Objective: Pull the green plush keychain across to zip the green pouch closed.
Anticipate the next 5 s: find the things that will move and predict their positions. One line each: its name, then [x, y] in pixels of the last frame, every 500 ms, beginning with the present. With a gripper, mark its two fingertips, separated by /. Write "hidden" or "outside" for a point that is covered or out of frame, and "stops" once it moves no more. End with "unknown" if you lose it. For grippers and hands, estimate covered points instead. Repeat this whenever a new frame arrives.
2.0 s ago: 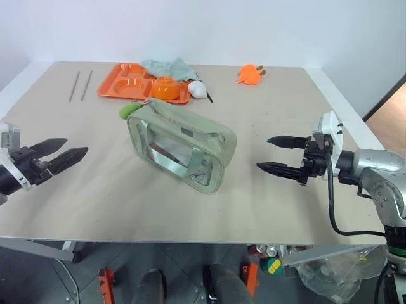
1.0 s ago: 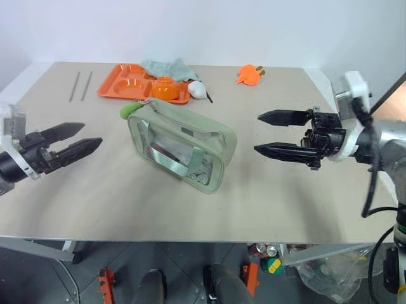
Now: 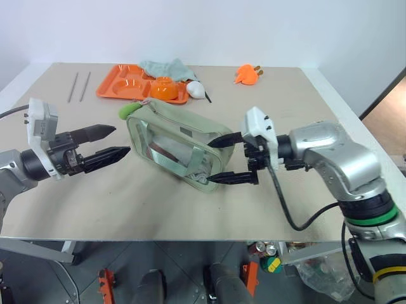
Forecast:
green zippered pouch: [181, 145] [183, 145] [196, 145] [202, 148] [209, 149] [212, 145] [214, 143] [214, 145] [214, 146] stops
green plush keychain: [130, 110] [131, 113] [139, 125] [147, 128] [155, 130] [157, 134] [157, 130] [158, 130] [159, 131] stops
left gripper: [116, 128]/[131, 148] [116, 130]/[131, 149] [116, 130]/[131, 149] [116, 131]/[131, 149] [116, 131]/[131, 149] [117, 130]/[131, 147] [116, 130]/[131, 147] [118, 130]/[133, 146] [120, 130]/[134, 146] [121, 131]/[135, 147] [124, 129]/[139, 142]
right gripper: [207, 144]/[206, 179] [218, 146]/[209, 164] [245, 139]/[234, 151] [252, 141]/[242, 154] [259, 140]/[249, 154] [263, 134]/[254, 146] [266, 129]/[255, 141] [264, 130]/[253, 154] [263, 130]/[258, 160] [271, 132]/[268, 152] [270, 140]/[264, 150]

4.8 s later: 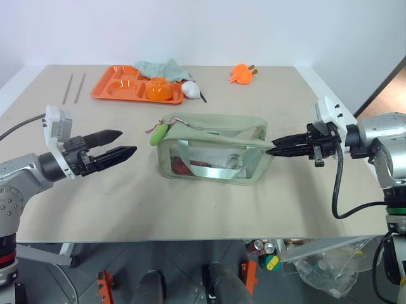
green plush keychain: [159, 134] [158, 134] [157, 134] [157, 132] [154, 123] [175, 120] [197, 119] [193, 119] [192, 117] [194, 120] [194, 125]
left gripper: [123, 132]/[137, 148] [125, 123]/[141, 134] [143, 132]/[156, 148] [149, 135]/[158, 143] [145, 123]/[154, 127] [168, 122]/[176, 131] [191, 115]/[200, 138] [140, 110]/[151, 130] [154, 137]/[166, 156] [159, 139]/[171, 150] [159, 143]/[169, 149]
right gripper: [271, 141]/[265, 151] [269, 139]/[262, 147] [268, 138]/[261, 146] [268, 139]/[261, 146] [268, 138]/[261, 146] [268, 138]/[261, 146] [268, 139]/[261, 147] [265, 139]/[258, 147] [264, 136]/[258, 144] [265, 139]/[258, 147] [262, 139]/[258, 151]

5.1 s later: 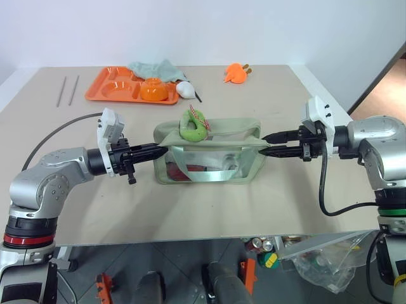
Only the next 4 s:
green plush keychain: [193, 126] [192, 127] [193, 126] [192, 128] [193, 129] [225, 102] [282, 115] hidden [268, 156]
right gripper: [261, 139]/[258, 151] [267, 73]/[256, 99] [223, 79]/[212, 109] [198, 101]/[190, 128] [197, 114]/[193, 125] [234, 91]/[229, 99] [286, 109]/[284, 116] [277, 150]/[275, 157] [270, 143]/[267, 150]

